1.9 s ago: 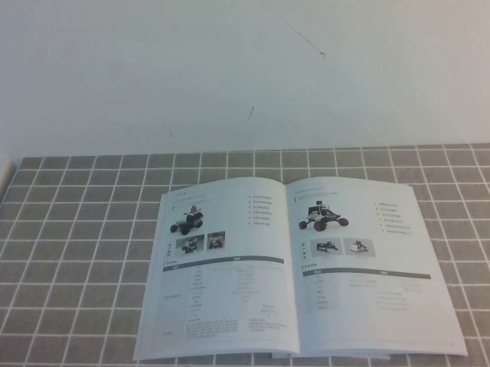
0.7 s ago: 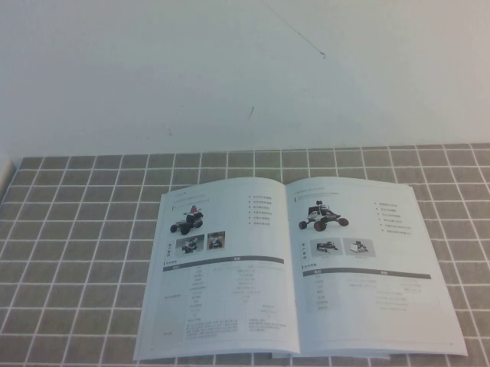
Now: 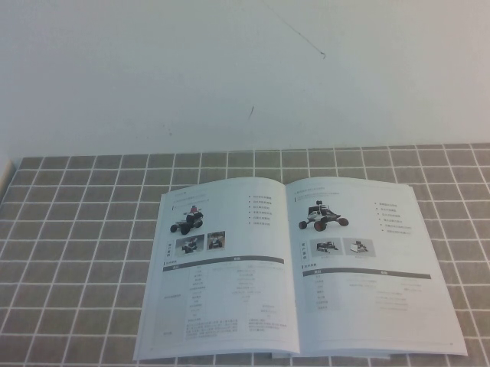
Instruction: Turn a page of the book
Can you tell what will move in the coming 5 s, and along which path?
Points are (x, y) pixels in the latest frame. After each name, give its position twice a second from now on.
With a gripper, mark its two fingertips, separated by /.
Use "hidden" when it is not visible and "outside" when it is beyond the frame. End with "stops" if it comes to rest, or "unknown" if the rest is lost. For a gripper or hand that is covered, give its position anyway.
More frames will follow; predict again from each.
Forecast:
open book: (297, 268) (297, 268) (297, 268) (297, 268) (297, 268) (297, 268) (297, 266) (299, 261) (301, 255) (299, 260) (298, 265)
robot's left gripper: outside outside outside (77, 204)/(77, 204) (214, 234)/(214, 234) (215, 262)/(215, 262) (212, 268)/(212, 268) (212, 271)/(212, 271) (212, 271)/(212, 271) (212, 271)/(212, 271) (222, 250)/(222, 250)
robot's right gripper: outside outside outside outside (481, 236)/(481, 236) (430, 262)/(454, 262) (413, 270)/(436, 272) (392, 250)/(410, 255) (388, 219)/(402, 225) (421, 227)/(438, 229) (418, 228)/(433, 230)

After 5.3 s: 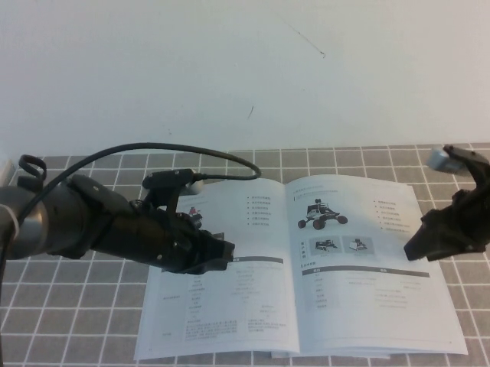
open book: (297, 268) (296, 268) (296, 268) (287, 266) (277, 264) (274, 261) (273, 260) (273, 265) (274, 265) (272, 264) (263, 263)
robot's left gripper: (228, 261)/(228, 261) (227, 280)/(227, 280) (227, 279)/(227, 279) (227, 279)/(227, 279) (226, 277)/(226, 277) (226, 277)/(226, 277) (226, 277)/(226, 277) (230, 272)/(230, 272) (244, 274)/(244, 274) stops
robot's right gripper: (409, 252)/(426, 253) (415, 273)/(436, 274) (405, 275)/(428, 277) (407, 270)/(432, 273) (390, 262)/(413, 268) (374, 242)/(392, 251) (384, 241)/(403, 247) (392, 232)/(413, 237) (384, 244)/(407, 247) (373, 263)/(397, 266) (382, 262)/(405, 266)

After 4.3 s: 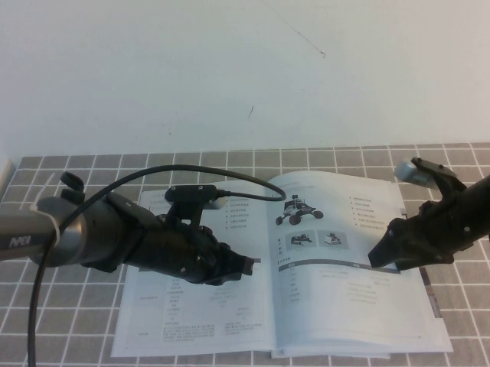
open book: (275, 265) (267, 264) (259, 263) (250, 261) (240, 263) (231, 264) (231, 263) (231, 262) (231, 262) (234, 262) (235, 260)
closed brochure with photo cover: (337, 267) (332, 267) (327, 267) (322, 267) stops
robot's left gripper: (244, 274)/(244, 274) (245, 273)/(245, 273) (246, 273)/(246, 273) (246, 273)/(246, 273) (247, 268)/(247, 268) (190, 273)/(190, 273) (193, 288)/(193, 288) (193, 288)/(193, 288) (195, 287)/(195, 287) stops
robot's right gripper: (373, 264)/(396, 267) (382, 262)/(405, 266) (388, 262)/(411, 265) (353, 257)/(374, 262) (333, 244)/(350, 251) (344, 252)/(363, 256) (343, 256)/(363, 258) (332, 257)/(354, 258) (290, 238)/(307, 244) (347, 257)/(370, 255) (336, 260)/(358, 261)

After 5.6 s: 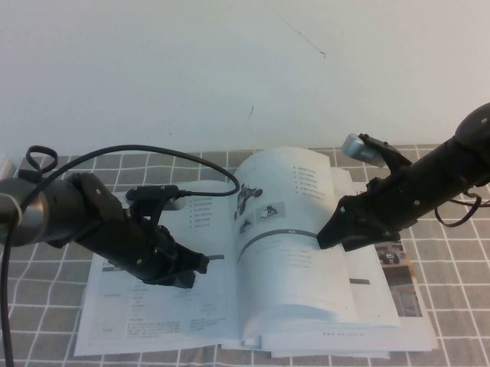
robot's left gripper: (201, 285)/(201, 285) (201, 285)/(201, 285) (201, 285)/(201, 285) (201, 271)/(201, 271) (218, 261)/(218, 261) (337, 321)/(337, 321) (325, 287)/(325, 287) (259, 266)/(259, 266) (232, 280)/(232, 280) (202, 339)/(202, 339) (284, 295)/(284, 295)
robot's right gripper: (321, 243)/(342, 245) (298, 220)/(315, 227) (283, 178)/(295, 187) (278, 163)/(288, 175) (261, 169)/(273, 179) (258, 160)/(270, 171) (257, 152)/(267, 163) (284, 170)/(293, 170) (312, 255)/(312, 255) (317, 280)/(317, 280) (317, 248)/(317, 248)

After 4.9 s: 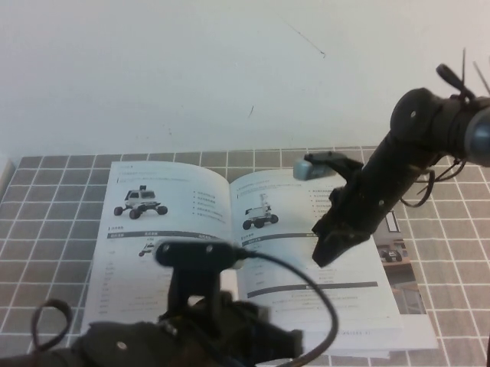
robot's left gripper: (264, 321)/(264, 321) (233, 234)/(233, 234) (210, 284)/(210, 284) (210, 190)/(210, 190) (109, 62)/(109, 62) outside (184, 10)/(184, 10) (189, 13)/(189, 13) (102, 78)/(102, 78) outside outside
robot's right gripper: (318, 261)/(318, 261) (328, 243)/(328, 243) (331, 258)/(331, 258) (346, 159)/(346, 159) outside outside outside outside stops

